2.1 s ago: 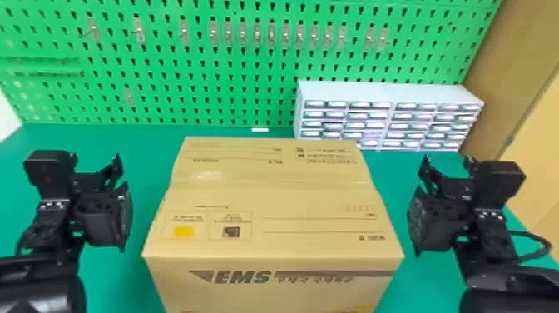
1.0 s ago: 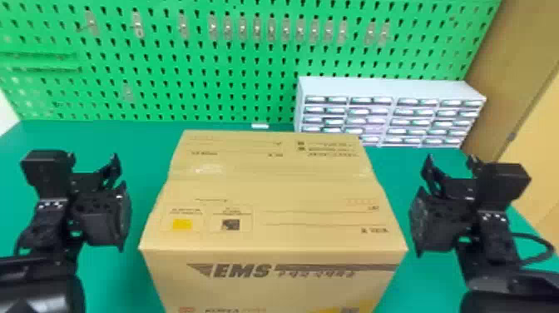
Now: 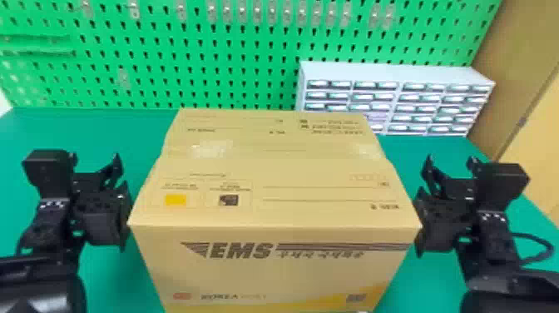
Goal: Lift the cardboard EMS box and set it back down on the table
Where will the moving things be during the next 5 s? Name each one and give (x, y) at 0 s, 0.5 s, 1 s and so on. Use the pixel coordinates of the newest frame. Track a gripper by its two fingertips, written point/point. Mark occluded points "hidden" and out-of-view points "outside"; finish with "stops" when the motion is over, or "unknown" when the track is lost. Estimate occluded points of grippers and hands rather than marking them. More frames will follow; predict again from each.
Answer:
cardboard EMS box: (274, 211) (275, 201) (275, 200) (275, 200) (275, 200) (274, 200) (273, 200) (273, 195) (270, 172) (269, 158) (269, 158)
left gripper: (74, 155)/(117, 155) (74, 155)/(118, 155) (75, 155)/(118, 156) (73, 154)/(117, 154) (99, 148)/(140, 149) (120, 150)/(159, 151) (126, 150)/(165, 151) (127, 143)/(166, 145) (118, 118)/(160, 120) (108, 98)/(151, 101) (107, 97)/(149, 100)
right gripper: (428, 156)/(472, 157) (429, 156)/(472, 158) (431, 157)/(473, 158) (431, 156)/(474, 156) (411, 144)/(451, 144) (389, 141)/(429, 140) (385, 140)/(424, 139) (386, 135)/(425, 135) (391, 110)/(433, 110) (396, 92)/(439, 92) (397, 90)/(440, 90)

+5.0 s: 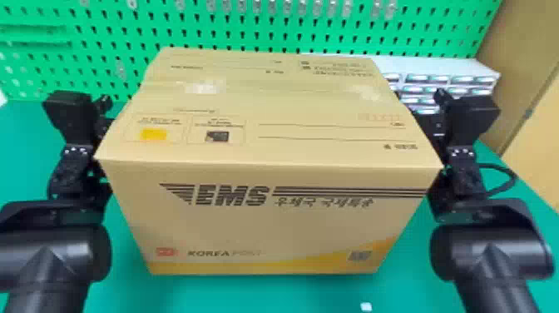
cardboard EMS box: (269, 158) (268, 159) (268, 159) (267, 159) (268, 175) (269, 201) stops
left gripper: (107, 97)/(149, 100) (107, 97)/(149, 100) (106, 96)/(149, 99) (106, 96)/(148, 98) (108, 106)/(150, 108) (111, 121)/(153, 123) (103, 138)/(144, 139) (73, 136)/(117, 137) (57, 144)/(101, 143) (63, 149)/(107, 148) (66, 150)/(109, 150)
right gripper: (397, 90)/(440, 90) (397, 88)/(440, 88) (397, 87)/(440, 87) (397, 88)/(440, 87) (395, 99)/(437, 98) (390, 118)/(431, 117) (395, 130)/(435, 130) (427, 128)/(469, 129) (455, 142)/(500, 144) (455, 147)/(500, 150) (453, 146)/(498, 150)

